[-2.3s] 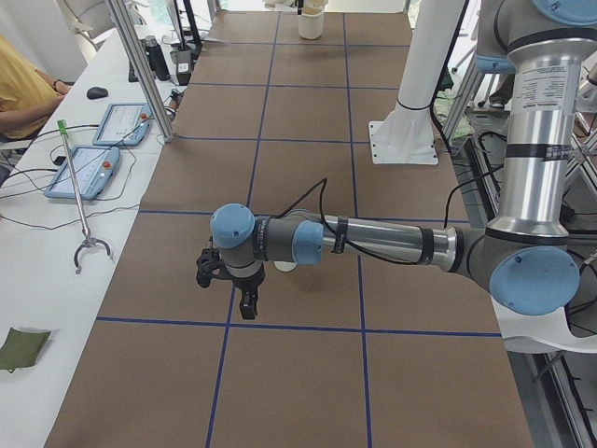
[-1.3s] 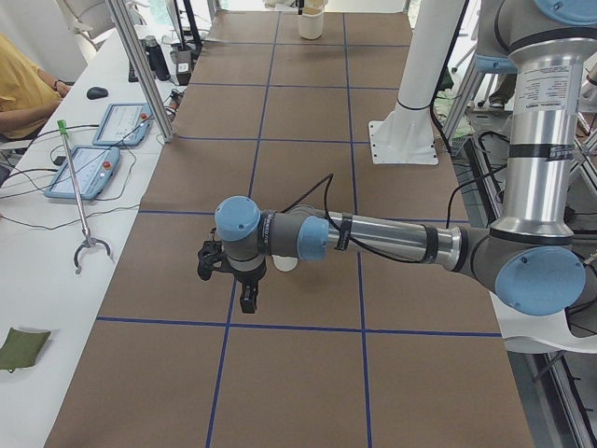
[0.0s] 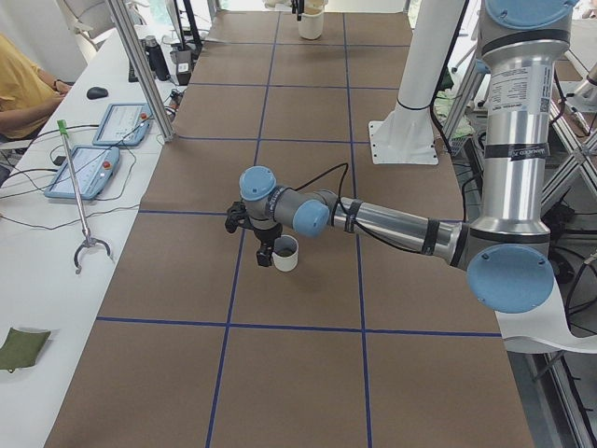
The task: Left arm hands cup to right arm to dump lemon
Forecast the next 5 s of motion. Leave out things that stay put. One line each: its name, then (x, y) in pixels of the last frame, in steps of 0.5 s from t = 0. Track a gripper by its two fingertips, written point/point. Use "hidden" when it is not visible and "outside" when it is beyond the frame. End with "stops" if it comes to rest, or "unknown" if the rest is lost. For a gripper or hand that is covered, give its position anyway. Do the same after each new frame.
white cup: (285, 254) (285, 254) (286, 254) (288, 252) (282, 225) (273, 184) (267, 149) (264, 121) (260, 105) (254, 91) (254, 85)
robot's left gripper: (267, 264)/(275, 238) (279, 265)/(288, 242) (283, 271)/(293, 249) (286, 266)/(289, 261) (281, 235)/(281, 234) (269, 185)/(269, 184) (273, 147)/(273, 146) (270, 119)/(269, 118) (266, 98)/(265, 97) (262, 90)/(261, 89) (262, 82)/(261, 81)
robot's right gripper: (300, 22)/(295, 16) (300, 23)/(295, 17) (300, 23)/(295, 17) (300, 24)/(295, 18) (300, 24)/(295, 18) (297, 26)/(291, 21) (286, 28)/(279, 22) (273, 42)/(267, 35) (268, 62)/(263, 52) (273, 79)/(267, 69) (277, 90)/(271, 78)

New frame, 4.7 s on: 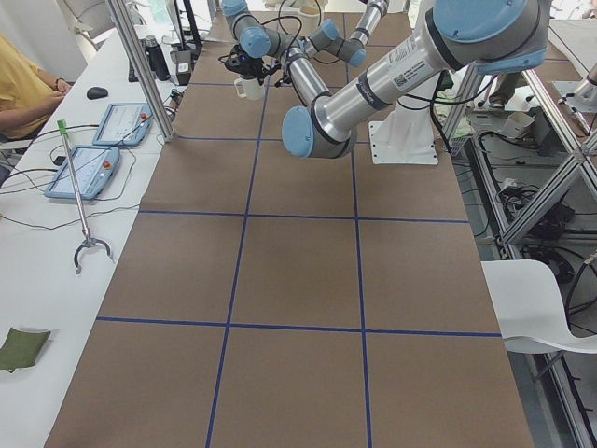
white cup: (252, 86) (256, 85) (259, 84) (262, 84) (264, 83) (267, 82) (269, 81) stops
robot's left gripper: (262, 85)/(261, 84) (262, 80)/(262, 79) (268, 80)/(267, 80) (272, 81)/(271, 81) (274, 81)/(274, 81) (278, 80)/(277, 80) (281, 79)/(280, 79) (282, 79)/(281, 79) (282, 79)/(281, 79) (286, 76)/(277, 74) (278, 67)/(259, 61)

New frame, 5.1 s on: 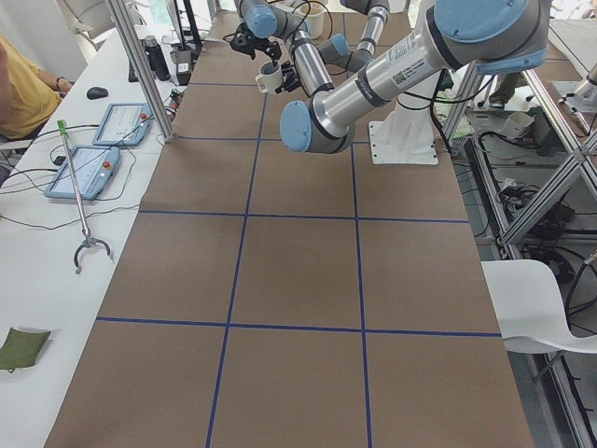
white cup: (271, 78) (275, 56) (281, 35) (286, 22) (289, 14) (292, 5) (298, 4) (301, 4) (301, 3) (301, 3) hidden
robot's left gripper: (273, 66)/(253, 59) (263, 69)/(244, 60) (261, 76)/(242, 67) (261, 84)/(242, 75) (261, 86)/(243, 77) (262, 85)/(244, 76) (262, 83)/(244, 74) (262, 80)/(244, 70) (262, 72)/(244, 62) (259, 66)/(241, 55) (257, 65)/(239, 54)
robot's right gripper: (275, 89)/(270, 78) (274, 72)/(271, 63) (279, 48)/(277, 39) (287, 35)/(286, 28) (293, 25)/(293, 21) (301, 11)/(303, 13) (304, 4)/(306, 13) outside/(309, 12) outside/(310, 10) outside/(312, 7) outside/(313, 5)

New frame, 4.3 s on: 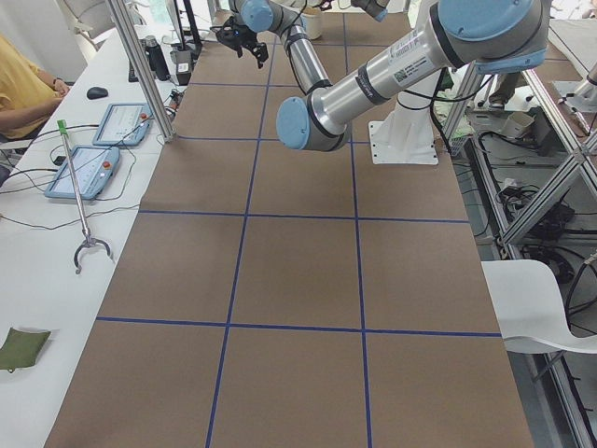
white cup: (301, 3) hidden hidden hidden hidden hidden hidden (276, 33) (269, 45) (261, 60) (263, 77)
robot's left gripper: (261, 69)/(242, 58) (258, 65)/(239, 54) (257, 65)/(238, 54) (255, 65)/(237, 53) (255, 62)/(237, 50) (256, 65)/(238, 53) (261, 70)/(243, 59) (263, 78)/(247, 67) (255, 89)/(244, 76) (251, 97)/(242, 84) (254, 96)/(246, 82)
robot's right gripper: outside/(312, 8) outside/(313, 6) outside/(312, 4) outside/(311, 2) outside/(311, 1) outside/(309, 6) (294, 3)/(297, 20) (276, 24)/(280, 38) (264, 48)/(267, 54) (259, 72)/(262, 70) (262, 96)/(265, 88)

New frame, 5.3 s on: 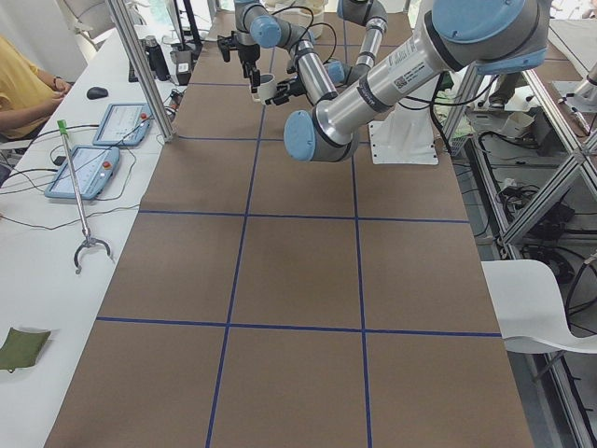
robot's left gripper: (256, 92)/(249, 78) (269, 91)/(261, 77) (281, 90)/(274, 77) (280, 91)/(273, 79) (277, 90)/(272, 81) (276, 91)/(271, 83) (275, 91)/(272, 85) (275, 90)/(273, 86) (274, 88)/(274, 88) (274, 87)/(273, 87) (266, 82)/(266, 82)

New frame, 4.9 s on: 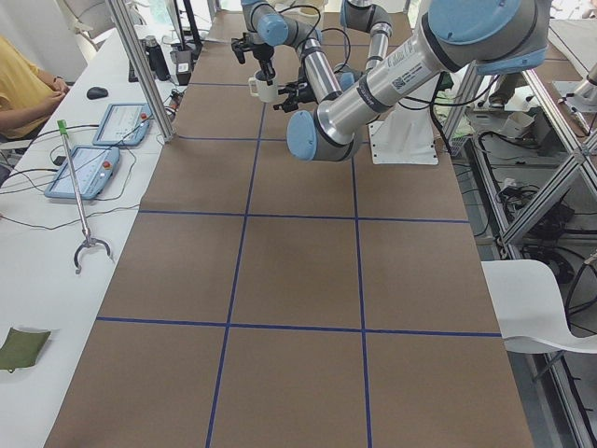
white cup: (265, 87) (259, 105) (253, 123) (255, 157) (262, 193) (270, 225) (275, 235) (280, 242) (283, 247) stops
robot's left gripper: (270, 85)/(269, 84) (257, 80)/(256, 80) (254, 113)/(254, 112) (256, 158)/(256, 158) (258, 202)/(258, 201) (266, 234)/(267, 233) (271, 242)/(271, 241) (277, 251)/(277, 250) stops
robot's right gripper: (274, 106)/(276, 92) (271, 106)/(273, 92) (261, 89)/(262, 78) (254, 68)/(255, 58) (262, 42)/(263, 34) (278, 25)/(277, 18) (292, 17)/(292, 10) stops

